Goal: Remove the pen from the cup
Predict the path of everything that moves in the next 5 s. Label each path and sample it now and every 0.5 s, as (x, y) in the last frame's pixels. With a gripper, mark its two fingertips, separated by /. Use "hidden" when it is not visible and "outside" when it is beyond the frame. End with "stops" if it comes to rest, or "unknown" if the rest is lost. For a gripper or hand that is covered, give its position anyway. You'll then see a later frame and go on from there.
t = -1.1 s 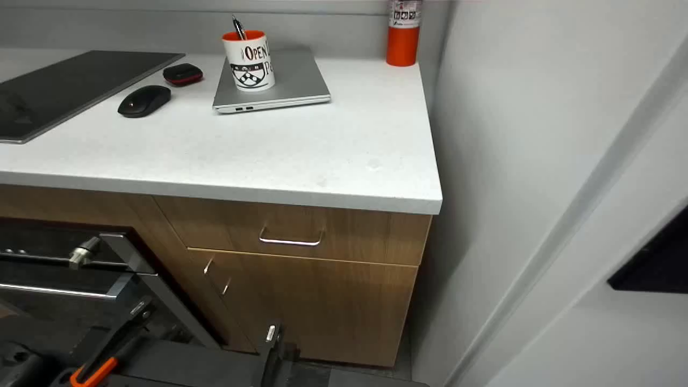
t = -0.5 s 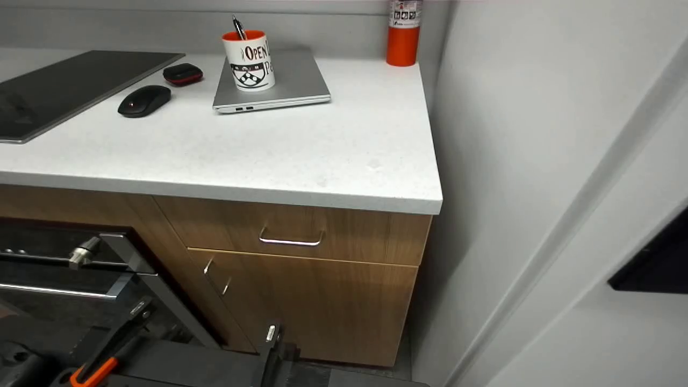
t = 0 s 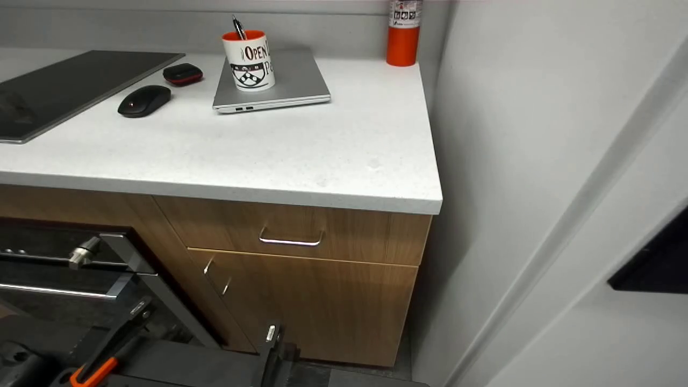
black pen: (246, 48) (246, 48) (246, 48) (246, 48) (246, 48) (246, 48) (246, 48) (246, 48) (246, 48) (242, 46) (235, 23)
black robot gripper: outside outside outside outside (200, 1)/(254, 3) (200, 6)/(253, 10) (200, 12)/(253, 18) (207, 20)/(254, 25) (224, 27)/(251, 29) (232, 29)/(241, 30) outside

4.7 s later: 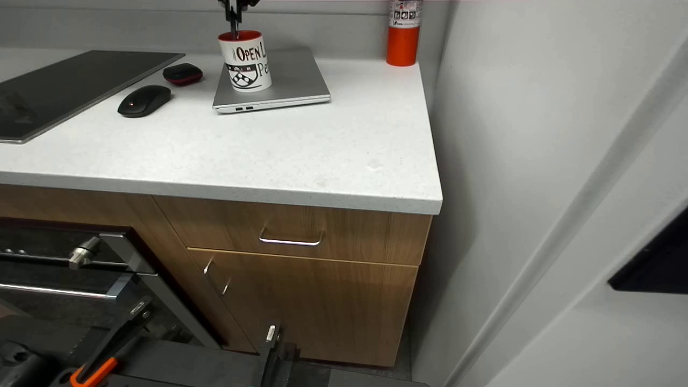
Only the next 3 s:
black pen: (238, 44) (233, 5) (252, 25) (269, 60) (279, 104) (290, 123) (298, 138)
black robot gripper: (232, 29)/(238, 29) outside outside (269, 44)/(276, 44) (284, 77)/(297, 79) (292, 94)/(314, 100) (298, 106)/(327, 115)

